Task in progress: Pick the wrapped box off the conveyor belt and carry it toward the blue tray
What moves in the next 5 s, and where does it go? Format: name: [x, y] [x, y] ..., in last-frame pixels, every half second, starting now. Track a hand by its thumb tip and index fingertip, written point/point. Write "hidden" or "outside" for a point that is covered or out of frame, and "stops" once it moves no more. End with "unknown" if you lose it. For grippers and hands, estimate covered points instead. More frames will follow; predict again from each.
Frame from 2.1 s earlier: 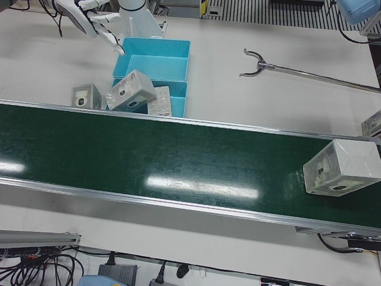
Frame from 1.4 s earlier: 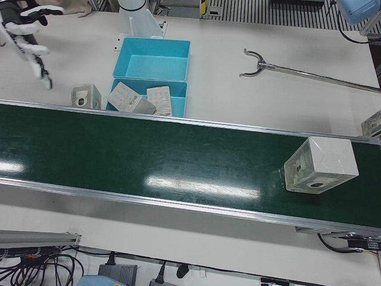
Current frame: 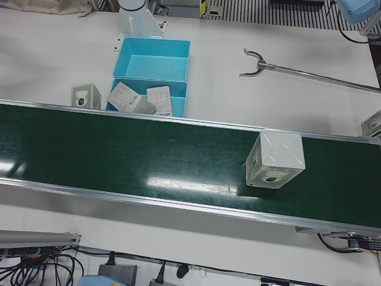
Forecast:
white plastic-wrapped box: [274, 160] [260, 158] [245, 156] [229, 154] [213, 153] [196, 151] [180, 149] [164, 147] [150, 145] [136, 143] [122, 142]

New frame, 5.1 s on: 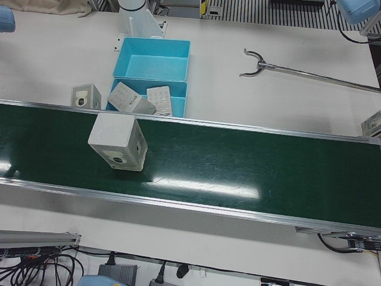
white plastic-wrapped box: [119, 142] [105, 140] [91, 138] [77, 137] [63, 136] [51, 134] [39, 132] [26, 130] [29, 108] [61, 55] [100, 11]
white five-fingered robot hand: outside outside outside outside [24, 93]/[2, 150] [26, 96]/[4, 148] [28, 99]/[6, 146] [30, 103]/[8, 144] [24, 81]/[4, 120] [54, 36]/[32, 56] [94, 0]/[73, 1]

